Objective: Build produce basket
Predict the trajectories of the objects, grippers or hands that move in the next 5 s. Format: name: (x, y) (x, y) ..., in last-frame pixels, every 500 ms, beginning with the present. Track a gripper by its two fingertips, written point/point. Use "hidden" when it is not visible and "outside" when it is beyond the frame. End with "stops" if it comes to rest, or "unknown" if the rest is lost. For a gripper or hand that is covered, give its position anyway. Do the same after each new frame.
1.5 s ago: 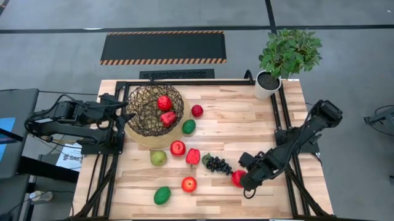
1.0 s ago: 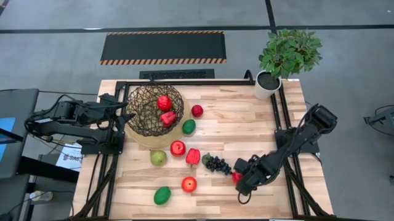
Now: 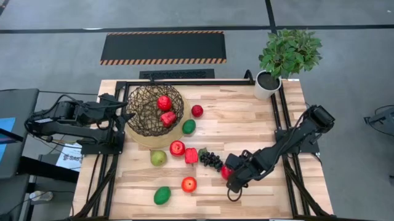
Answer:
red pomegranate: (228, 172) (209, 141) (189, 110) (174, 92) (165, 94) (156, 96) (151, 98) (142, 117) (153, 125) (147, 123) (147, 123)
robot's right gripper: (228, 179)/(234, 167) (210, 158)/(217, 145) (186, 112)/(193, 101) (167, 101)/(175, 91) (148, 98)/(157, 89) (149, 103)/(157, 95) (149, 104)/(159, 95) (148, 106)/(158, 96) (152, 105)/(162, 94) (183, 108)/(194, 96) (197, 133)/(204, 119)

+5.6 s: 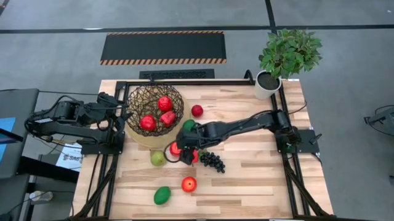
red bell pepper: (191, 156) hidden hidden hidden hidden hidden (155, 167) (152, 161) (151, 114) (151, 100) (153, 102)
robot's right gripper: (181, 154)/(188, 139) (186, 152)/(198, 142) (185, 159)/(198, 152) (185, 160)/(198, 153) (183, 157)/(193, 150) (165, 155)/(172, 143) (158, 181)/(156, 162) (153, 168)/(153, 148) (150, 115)/(158, 103) (146, 105)/(154, 99) (150, 108)/(159, 101)

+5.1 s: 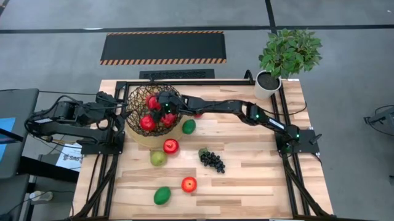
red bell pepper: (153, 103) (155, 109) (147, 104) stops
robot's right gripper: (150, 109)/(158, 102) (152, 112)/(161, 103) (160, 107)/(169, 97) (194, 116)/(204, 103) (200, 150)/(210, 136) (204, 173)/(215, 159) (204, 164)/(211, 147) (213, 134)/(220, 119) (224, 149)/(232, 138) (208, 154)/(214, 142) (209, 154)/(214, 141)

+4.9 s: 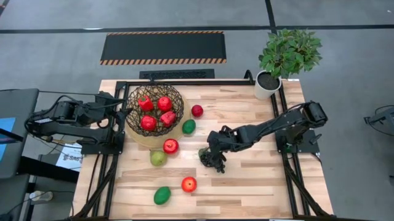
bunch of dark grapes: (212, 160) (212, 160) (212, 160) (212, 160) (212, 160) (212, 160) (212, 160) (212, 160) (204, 156) (195, 151) (185, 136)
robot's left gripper: (124, 101)/(133, 108) (124, 100)/(133, 108) (124, 100)/(133, 109) (128, 104)/(137, 113) (136, 108)/(139, 119) (128, 108)/(130, 119) (127, 109)/(131, 120) (126, 106)/(131, 117) stops
robot's right gripper: (208, 154)/(214, 141) (204, 151)/(209, 138) (205, 145)/(212, 132) (208, 148)/(216, 135) (211, 152)/(218, 139) (212, 153)/(220, 140) (211, 154)/(220, 142) (209, 163)/(217, 150) (211, 162)/(217, 153) (198, 155)/(201, 149) (173, 126)/(175, 121)

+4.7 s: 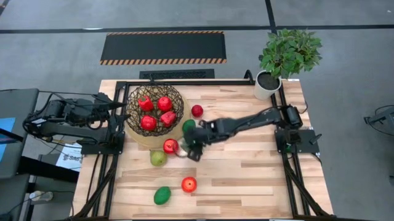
bunch of dark grapes: (192, 149) (180, 127) (169, 104) (149, 111) (148, 115) stops
robot's right gripper: (189, 146)/(191, 141) (166, 110)/(168, 106) (158, 96)/(161, 93) (156, 102)/(161, 95) (177, 101)/(183, 93) (197, 126)/(201, 116) (184, 136)/(186, 125) (175, 145)/(177, 134) (176, 150)/(181, 135) (175, 150)/(182, 136) (176, 147)/(184, 134)

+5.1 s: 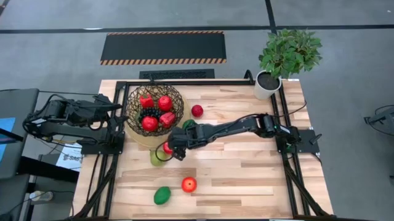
robot's right gripper: (176, 147)/(184, 134) (171, 145)/(180, 133) (169, 145)/(178, 133) (169, 143)/(179, 131) (167, 145)/(177, 133) (166, 147)/(176, 135) (165, 150)/(174, 139) (167, 152)/(176, 141) (170, 153)/(177, 145) (165, 150)/(172, 140) (160, 121)/(167, 111)

